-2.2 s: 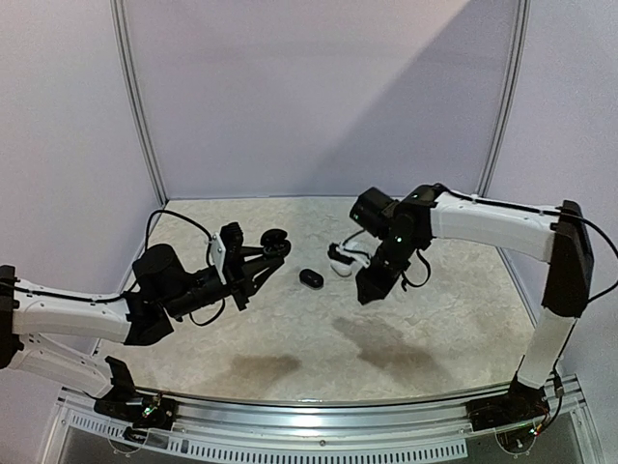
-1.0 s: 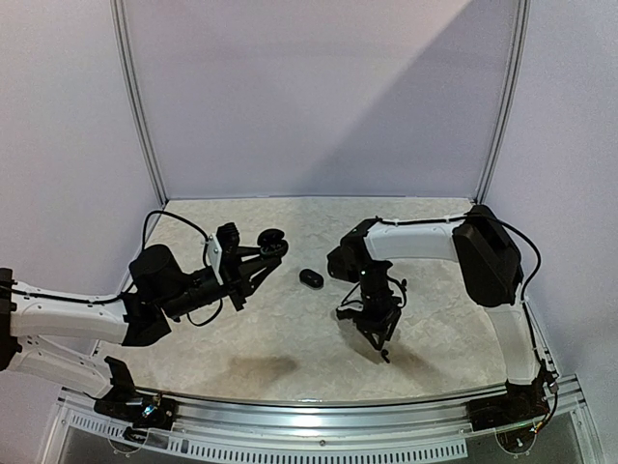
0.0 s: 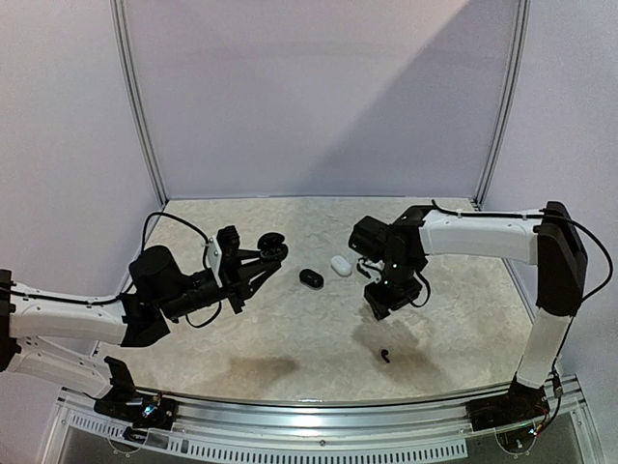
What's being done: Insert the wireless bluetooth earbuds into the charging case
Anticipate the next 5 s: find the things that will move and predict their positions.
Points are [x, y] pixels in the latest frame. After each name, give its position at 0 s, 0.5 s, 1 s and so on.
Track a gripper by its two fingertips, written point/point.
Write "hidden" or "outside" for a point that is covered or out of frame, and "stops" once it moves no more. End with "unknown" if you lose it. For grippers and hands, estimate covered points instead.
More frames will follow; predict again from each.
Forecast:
open black charging case: [272, 246] [271, 246] [270, 248] [270, 248] [270, 248] [269, 247] [271, 224] [270, 194] [269, 184] [269, 186] [281, 209]
black earbud: hidden [404, 284] [404, 284] [404, 284] [404, 284] [402, 282] [324, 175] [284, 156] [263, 180] [260, 191] [276, 202]
robot's left gripper: [274, 254]/[278, 261] [272, 253]/[276, 261] [272, 254]/[276, 262] [272, 256]/[276, 263] [272, 256]/[276, 263] [271, 254]/[275, 262] [272, 230]/[277, 237] [271, 191]/[277, 199] [272, 182]/[279, 190] [274, 190]/[279, 199] [291, 215]/[291, 225]
robot's right gripper: [378, 317]/[395, 307] [396, 273]/[412, 267] [396, 275]/[407, 272] [400, 283]/[409, 280] [400, 282]/[408, 280] [399, 279]/[403, 278] [321, 163]/[324, 161] [280, 147]/[282, 143] [260, 174]/[262, 169] [258, 192]/[258, 185] [279, 210]/[276, 203]

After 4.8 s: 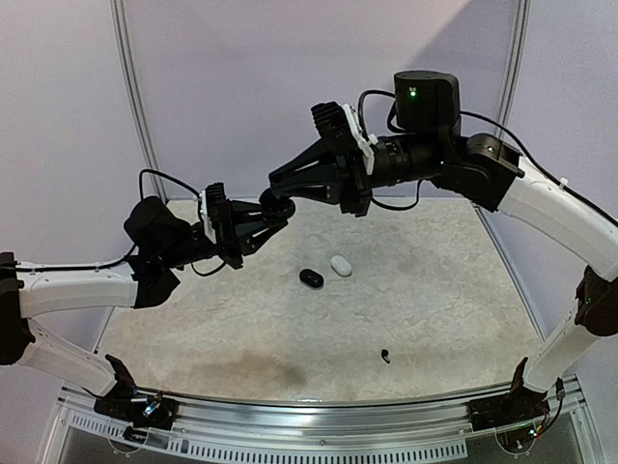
open black charging case: [277, 204] [288, 216] [298, 228] [298, 228] [300, 228] stops
black earbud: [273, 194] [279, 213] [285, 232] [286, 232] stops
robot's left gripper: [282, 208]/[284, 218] [301, 230]/[301, 241] [303, 234]/[303, 245] [304, 234]/[303, 245] [305, 235]/[304, 246] stops
robot's right gripper: [273, 189]/[271, 181] [284, 235]/[281, 228] [287, 232]/[284, 226] [289, 226]/[286, 220] [292, 230]/[289, 224] stops

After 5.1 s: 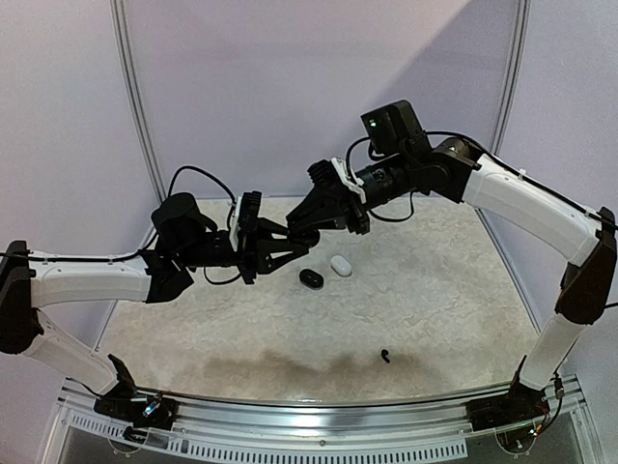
open black charging case: [303, 232] [303, 231] [304, 229] [305, 225] [306, 216] [303, 214] [292, 223] [277, 243] [273, 248] stops
black earbud: [291, 231] [291, 230] [292, 228] [293, 226] [297, 258] [315, 311] [339, 293] stops
robot's left gripper: [307, 239]/[307, 248] [307, 239]/[307, 248] [307, 235]/[308, 244] [307, 234]/[308, 242] [309, 222]/[311, 228] [306, 221]/[308, 227] [289, 235]/[292, 241] [274, 256]/[278, 262] stops
robot's right gripper: [294, 229]/[290, 220] [294, 227]/[291, 221] [300, 221]/[298, 216] [299, 217]/[298, 215] [298, 214]/[297, 211] [301, 210]/[301, 207] [335, 176]/[338, 169] [364, 274]/[382, 266] [365, 338]/[387, 331] [375, 352]/[387, 348] [380, 355]/[390, 352]

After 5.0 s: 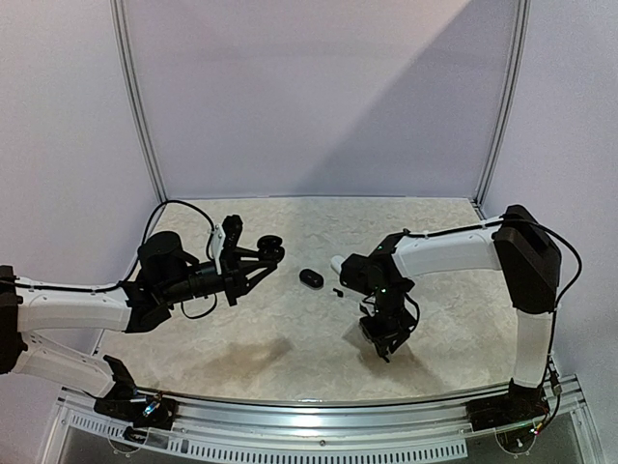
open black charging case: [270, 248] [270, 248] [269, 232] [267, 212] [265, 191] [267, 190] stops
black earbud: [385, 356] [386, 356] [360, 300] [327, 229] [294, 159] [283, 172] [274, 188] stops
robot's left gripper: [272, 258]/[275, 264] [272, 258]/[275, 264] [272, 258]/[275, 264] [267, 234]/[271, 241] [267, 197]/[273, 205] [272, 194]/[277, 203] [273, 197]/[278, 205] stops
robot's right gripper: [380, 356]/[390, 352] [381, 356]/[389, 352] [382, 354]/[387, 352] [328, 248]/[333, 246] [295, 153]/[296, 149] [278, 181]/[279, 176] [276, 188]/[277, 183] stops

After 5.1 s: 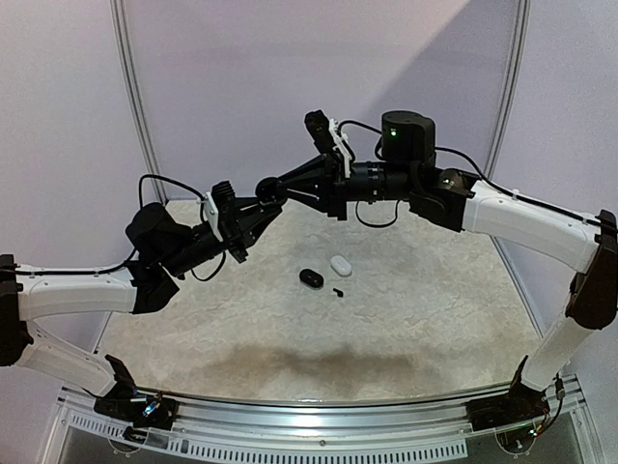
open black charging case: [271, 192] [272, 195] [272, 196] [271, 195] [270, 195] [270, 197] [271, 199] [274, 205] [275, 207] [275, 209] [273, 211]
black earbud: [275, 189] [274, 194] [273, 197] [272, 198] [272, 198] [273, 198] [274, 200] [276, 206] [277, 208] stops
robot's left gripper: [275, 199]/[280, 208] [275, 201]/[280, 209] [276, 204]/[280, 212] [274, 203]/[279, 210] [273, 202]/[277, 209] [272, 205]/[277, 211] [273, 209]/[278, 215] [276, 213]/[280, 220] [277, 215]/[281, 222] stops
robot's right gripper: [279, 188]/[280, 183] [276, 191]/[278, 186] [277, 196]/[279, 190] [276, 197]/[280, 187] [276, 198]/[285, 181] [292, 180]/[301, 164] [285, 178]/[286, 174] [278, 202]/[278, 202] stops

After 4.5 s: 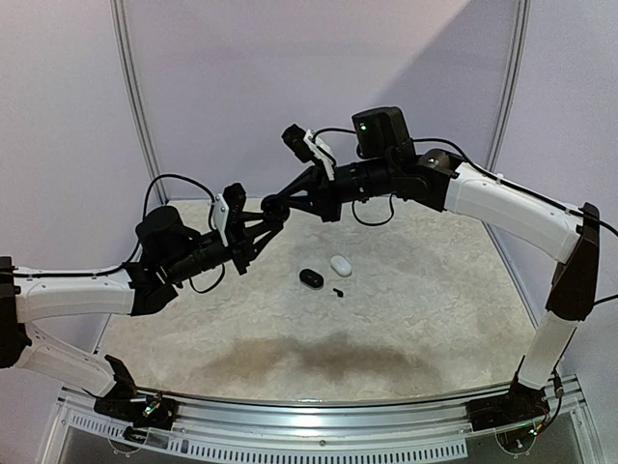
robot's right gripper: [278, 201]/[279, 200] [278, 202]/[278, 201] [285, 192]/[289, 185] [299, 184]/[314, 180] [286, 208]/[303, 203] [287, 211]/[300, 207] [285, 212]/[295, 209] stops

